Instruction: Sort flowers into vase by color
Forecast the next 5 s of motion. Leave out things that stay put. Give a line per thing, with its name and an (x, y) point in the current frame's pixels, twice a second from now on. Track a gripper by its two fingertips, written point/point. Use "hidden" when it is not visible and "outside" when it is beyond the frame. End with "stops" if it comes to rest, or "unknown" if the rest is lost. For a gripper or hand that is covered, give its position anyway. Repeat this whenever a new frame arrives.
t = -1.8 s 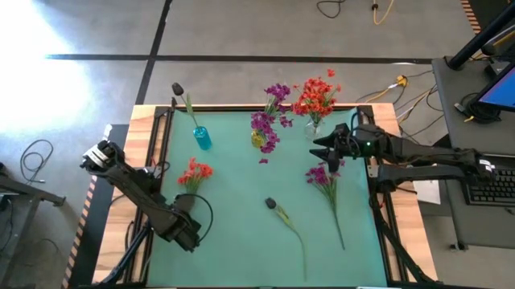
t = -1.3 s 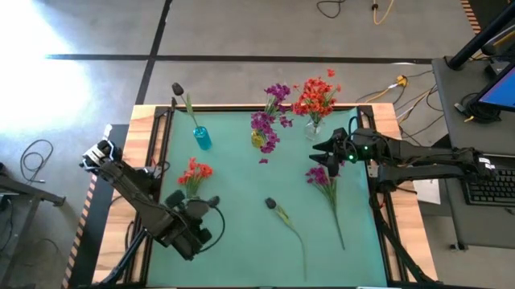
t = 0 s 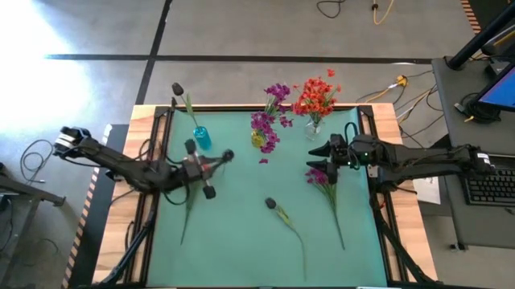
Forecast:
black tulip: (224, 162) (217, 144) (204, 116) (197, 107) (194, 104) (197, 107) (192, 101) (196, 104) (196, 105) (196, 106) (198, 111)
robot's left gripper: (228, 159)/(228, 159) (217, 140)/(217, 140) (203, 111)/(203, 111) (195, 98)/(195, 98) (195, 98)/(195, 98) (197, 99)/(197, 99) (192, 94)/(192, 94) (197, 98)/(197, 98) (198, 98)/(198, 98) (197, 99)/(197, 99) (195, 101)/(200, 105)
robot's right gripper: (307, 162)/(309, 153) (302, 163)/(303, 154) (298, 164)/(299, 155) stops

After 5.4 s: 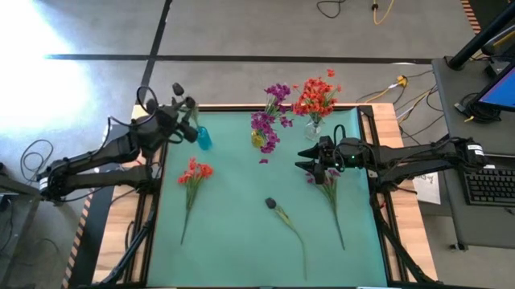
robot's left gripper: (185, 103)/(192, 108) (185, 109)/(195, 116) (183, 120)/(192, 127) (182, 118)/(193, 126) (177, 130)/(188, 138) (170, 139)/(182, 147) (193, 159)/(201, 167) (201, 173)/(208, 181) (203, 181)/(210, 190) (210, 188)/(216, 198) (219, 191)/(224, 201)
robot's right gripper: (295, 162)/(298, 154) (295, 162)/(298, 154) (295, 162)/(298, 154) (295, 162)/(298, 154) (296, 164)/(298, 157) (299, 179)/(301, 172) (299, 192)/(301, 186) (297, 207)/(302, 199) (312, 212)/(319, 204) (328, 207)/(338, 200) (323, 205)/(334, 198)

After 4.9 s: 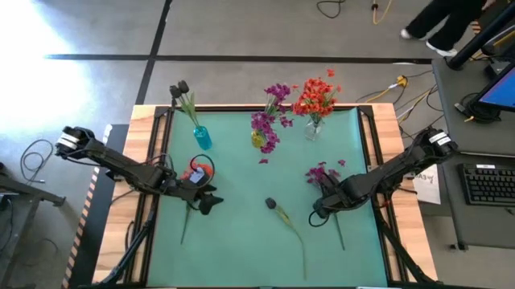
purple flower sprig: (328, 193) (325, 195) (321, 197) (297, 204) (273, 208) (265, 208) (254, 196) (236, 174) (219, 152) (219, 126) (232, 97)
robot's left gripper: (217, 190)/(223, 200) (225, 191)/(230, 202) (230, 191)/(234, 204) (236, 194)/(238, 208) (253, 205)/(249, 224) (270, 206)/(268, 226) (273, 212)/(273, 217) (270, 209)/(270, 209) (244, 166)/(244, 166) (218, 106)/(218, 106) (235, 83)/(235, 83)
robot's right gripper: (323, 205)/(335, 197) (326, 203)/(334, 198) (327, 203)/(327, 202) (306, 215)/(306, 215) (271, 217)/(271, 216) (267, 217)/(267, 216) (267, 218)/(267, 215) (270, 217)/(269, 205) (283, 192)/(284, 176) (284, 185)/(286, 171) (283, 179)/(286, 165)

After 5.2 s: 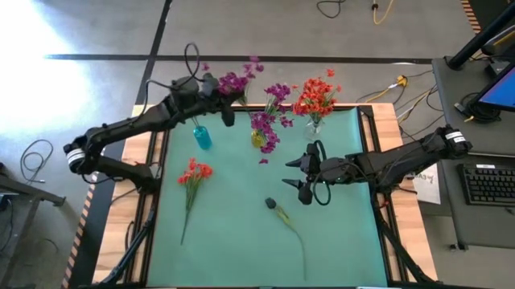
purple flower sprig: (237, 86) (241, 89) (246, 93) (248, 100) (249, 106) (250, 112) (242, 113) stops
robot's left gripper: (242, 91)/(242, 91) (246, 96)/(246, 96) (250, 100)/(250, 100) (254, 104)/(254, 104) (256, 107)/(256, 108) (249, 111)/(253, 118) (239, 111)/(245, 122) (237, 113)/(245, 127) (229, 108)/(236, 124) (219, 125)/(226, 141) (209, 163)/(218, 180)
robot's right gripper: (283, 179)/(286, 165) (282, 179)/(285, 165) (282, 179)/(285, 165) (282, 178)/(285, 165) (282, 179)/(285, 165) (282, 179)/(285, 165) (282, 179)/(285, 165) (283, 179)/(286, 165) (284, 180)/(287, 166) (283, 188)/(286, 177) (288, 214)/(291, 203)

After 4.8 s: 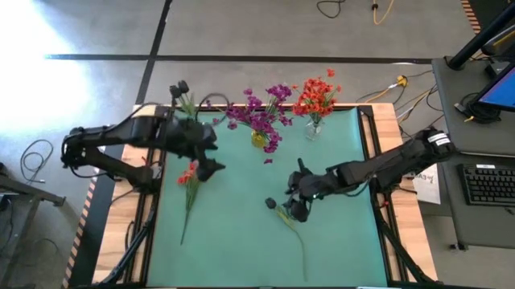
red flower sprig: (192, 189) (192, 189) (193, 189) (195, 189) (198, 189) (204, 192) (235, 196) (258, 199) (265, 200) (268, 200) (269, 199)
robot's left gripper: (218, 148)/(224, 166) (200, 184)/(211, 200) (187, 193)/(202, 204) (181, 191)/(197, 200) (192, 196)/(201, 202) (197, 198)/(199, 199) (222, 200)/(222, 200) (252, 205)/(252, 205) (256, 205)/(256, 205) (261, 204)/(261, 204) (262, 204)/(262, 204)
robot's right gripper: (283, 204)/(285, 194) (293, 229)/(296, 218) (297, 236)/(299, 225) (296, 234)/(298, 223) (295, 233)/(298, 221) (294, 231)/(297, 220) (292, 220)/(296, 209) (273, 216)/(276, 203) (261, 210)/(265, 192) (255, 211)/(259, 192) (254, 203)/(255, 194)

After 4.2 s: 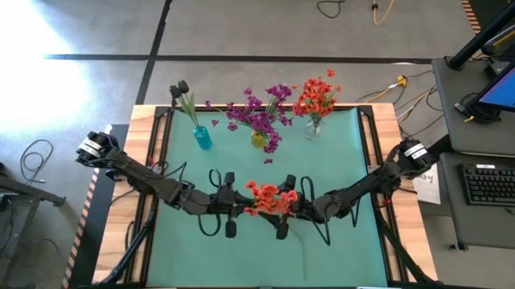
red flower sprig: (268, 200) (269, 199) (270, 199) (270, 198) (270, 198) (271, 198) (274, 196) (282, 185) (297, 166) (313, 146) (328, 125)
robot's left gripper: (259, 204)/(259, 204) (262, 204)/(262, 204) (262, 203)/(262, 203) (262, 200)/(263, 205) (260, 196)/(261, 208) (256, 195)/(258, 208) (252, 196)/(253, 208) (245, 195)/(247, 207) (232, 188)/(235, 199) (225, 180)/(230, 191) (224, 190)/(229, 200)
robot's right gripper: (257, 210)/(261, 191) (255, 208)/(258, 191) (254, 201)/(255, 197) (254, 200)/(255, 199) (254, 200)/(255, 199) (257, 198)/(257, 197) (262, 197)/(262, 196) (272, 186)/(273, 185) (302, 145)/(303, 144) (315, 128)/(316, 128) (317, 128)/(318, 127)

